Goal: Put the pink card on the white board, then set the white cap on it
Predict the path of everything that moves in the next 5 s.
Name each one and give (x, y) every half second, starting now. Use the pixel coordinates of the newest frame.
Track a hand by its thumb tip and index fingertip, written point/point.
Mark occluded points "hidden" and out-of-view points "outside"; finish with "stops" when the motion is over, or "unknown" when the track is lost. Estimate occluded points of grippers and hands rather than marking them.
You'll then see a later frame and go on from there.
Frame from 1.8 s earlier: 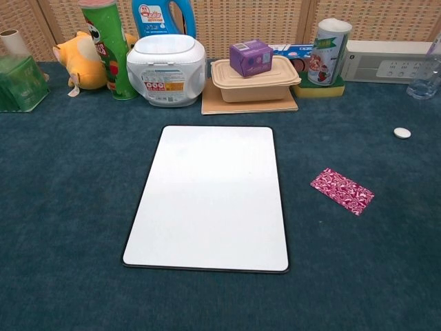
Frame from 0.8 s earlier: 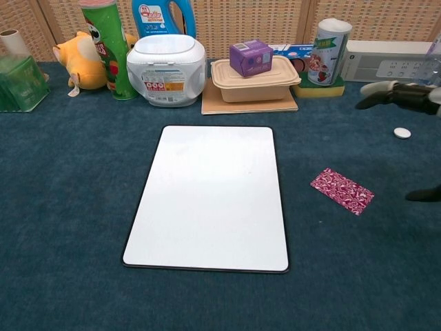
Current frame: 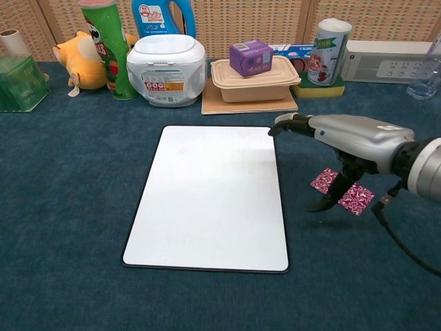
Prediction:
five-fingered robot hand: (309, 210)/(269, 134) (320, 209)/(294, 141) (338, 211)/(320, 149) (347, 207)/(338, 157) (348, 212)/(343, 168) (345, 210)/(343, 174) (338, 202)/(343, 176) (330, 201)/(341, 177) stops

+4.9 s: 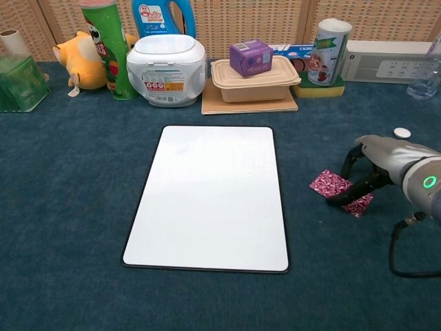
pink patterned card: (341, 193) (347, 192) (344, 185) (297, 168) (227, 165) (200, 181) (197, 190) stops
five-fingered robot hand: (327, 201)/(342, 179) (335, 202)/(345, 179) (335, 198)/(339, 171) (290, 181)/(291, 152) (222, 179)/(222, 149) (195, 195)/(193, 150) (239, 177)/(235, 133) (319, 133)/(314, 105) (392, 130)/(388, 111) (402, 136)/(398, 118) (398, 138)/(396, 122)

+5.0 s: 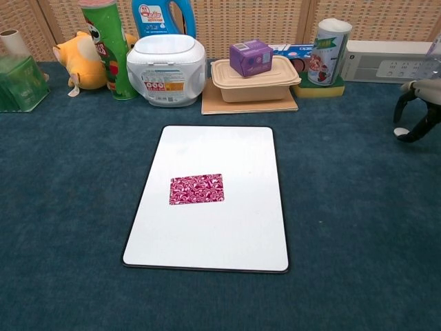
round white cap: (402, 133) (402, 133) (401, 133) (390, 130) (349, 130) (257, 154) (210, 179) (197, 185) (193, 188) (194, 192) (194, 192)
five-fingered robot hand: (398, 138)/(396, 122) (401, 142)/(399, 127) (402, 142)/(401, 128) (391, 138)/(392, 125) (350, 139)/(349, 125) (260, 163)/(256, 147) (213, 188)/(210, 171) (199, 195)/(197, 177) (195, 196)/(191, 173) (209, 175)/(197, 138) (265, 143)/(243, 81)

